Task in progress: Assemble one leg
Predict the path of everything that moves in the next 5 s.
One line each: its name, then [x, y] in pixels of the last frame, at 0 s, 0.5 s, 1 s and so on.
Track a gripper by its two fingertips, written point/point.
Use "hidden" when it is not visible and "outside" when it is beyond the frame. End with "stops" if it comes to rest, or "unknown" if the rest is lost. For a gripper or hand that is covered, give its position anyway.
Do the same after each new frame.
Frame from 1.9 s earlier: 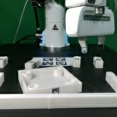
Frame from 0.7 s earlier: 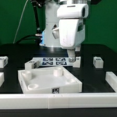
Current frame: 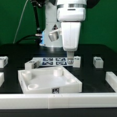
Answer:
white square tabletop: [48, 80] [48, 80] [48, 80] [48, 80] [48, 80] [47, 81] [46, 82] [52, 82] [63, 83] [75, 83] [86, 84]
gripper: [70, 63]/[70, 59] [64, 65]/[61, 59] [57, 66]/[53, 60] [48, 74]/[45, 66] [48, 78]/[46, 70] [48, 75]/[47, 73] [47, 74]/[47, 74] [52, 75]/[52, 74] [73, 76]/[73, 75] [76, 76]/[75, 75] [88, 76]/[88, 75]

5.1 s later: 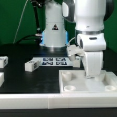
gripper: [88, 76]/[88, 75] [88, 78]/[87, 74] [89, 80]/[85, 72] [90, 77]/[87, 69] [94, 63]/[92, 57] [89, 63]/[96, 58] [88, 62]/[102, 58] [93, 60]/[110, 58] [94, 58]/[110, 56] [93, 58]/[108, 57] [91, 58]/[106, 57]

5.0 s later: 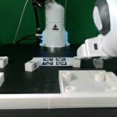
white tagged table leg: [98, 62] [98, 62] [98, 62] [97, 62] [98, 60] [100, 48] [102, 51] [103, 50] [105, 51] [106, 53] [108, 55]
gripper: [91, 58]/[106, 57] [90, 62]/[104, 61] [92, 62]/[103, 61] [94, 61]/[101, 61] [95, 58]/[101, 57] [96, 48]/[103, 47] [97, 50]/[105, 49] [99, 48]/[107, 47] [98, 45]/[106, 44] [97, 47]/[104, 47] [105, 55]/[114, 54]

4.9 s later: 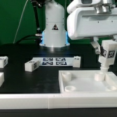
white tagged table leg: [108, 55] [111, 57] [113, 64] [114, 72] [113, 74] [113, 74] [114, 75] stops
gripper: [103, 54]/[112, 53] [105, 55]/[114, 54] [107, 60]/[116, 59] [109, 69]/outside [108, 73]/[116, 71] [108, 74]/outside [103, 75]/outside [106, 71]/outside [108, 67]/outside [105, 64]/outside [106, 64]/outside

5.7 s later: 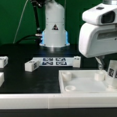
gripper: [105, 69]/outside [110, 68]/outside [110, 67]/outside [110, 67]/outside [113, 65]/outside [114, 64]/outside [109, 63]/outside [106, 66]/outside [103, 70]/outside [109, 69]/outside [109, 69]/outside

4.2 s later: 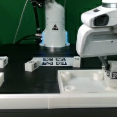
gripper: [108, 69]/outside [109, 69]/outside [109, 68]/outside [110, 68]/outside [111, 68]/outside [108, 66]/outside [107, 67]/outside [105, 69]/outside [104, 73]/outside [110, 72]/outside [108, 71]/outside

